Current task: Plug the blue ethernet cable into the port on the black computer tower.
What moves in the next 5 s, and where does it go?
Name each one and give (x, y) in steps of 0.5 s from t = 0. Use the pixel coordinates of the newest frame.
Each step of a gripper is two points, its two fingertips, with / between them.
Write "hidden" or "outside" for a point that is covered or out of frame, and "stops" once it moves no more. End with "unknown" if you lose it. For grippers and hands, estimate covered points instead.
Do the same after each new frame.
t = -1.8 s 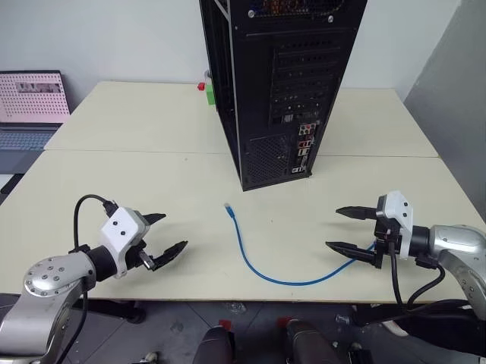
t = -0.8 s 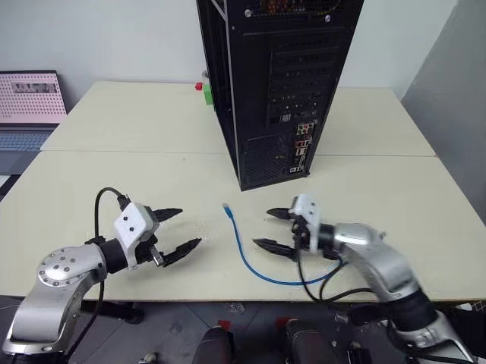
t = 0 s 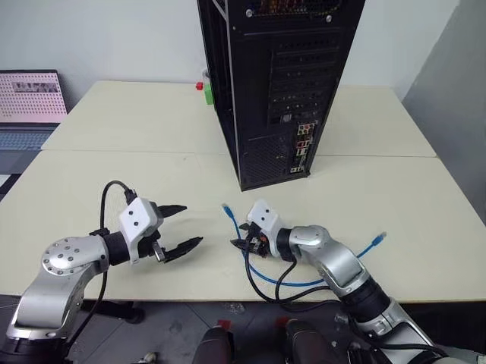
blue ethernet cable: (297, 262) (333, 257) (346, 256) (353, 255) (361, 254) (349, 252) (345, 253) (345, 252) (346, 252) (347, 250) (346, 244)
left gripper: (188, 208)/(204, 237) (196, 210)/(210, 241) (202, 215)/(216, 246) (209, 220)/(221, 252) (215, 225)/(226, 257) (238, 222)/(243, 255) (251, 227)/(251, 250) (254, 232)/(252, 239) (258, 230)/(255, 238) (261, 227)/(259, 235) (259, 219)/(257, 226)
right gripper: (238, 227)/(230, 241) (272, 225)/(269, 231) (280, 225)/(277, 229) (281, 225)/(278, 230) (282, 225)/(279, 231) (262, 230)/(261, 236) (258, 234)/(256, 240) (259, 231)/(258, 239) (271, 219)/(268, 236) (277, 211)/(272, 231) (266, 214)/(259, 231)

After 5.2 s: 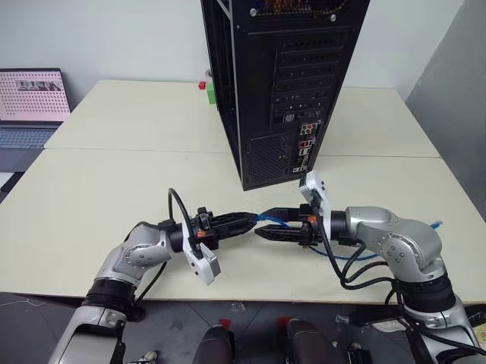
blue ethernet cable: (346, 241) (346, 242) (345, 243) (348, 239) (360, 228) (369, 221) (368, 221) (367, 221) (364, 221) (357, 218) (355, 217)
left gripper: (258, 215)/(257, 222) (258, 216)/(257, 223) (259, 216)/(258, 224) (246, 201)/(255, 220) (239, 172)/(264, 197) (256, 161)/(284, 181) (258, 158)/(286, 179) (261, 156)/(289, 176) stops
right gripper: (261, 215)/(254, 231) (259, 216)/(255, 225) (258, 216)/(256, 222) (268, 204)/(265, 209) (294, 171)/(291, 176) (311, 149)/(308, 154) (309, 149)/(307, 154) (307, 149)/(305, 153) (305, 148)/(303, 152) (300, 146)/(298, 150) (298, 144)/(295, 149)

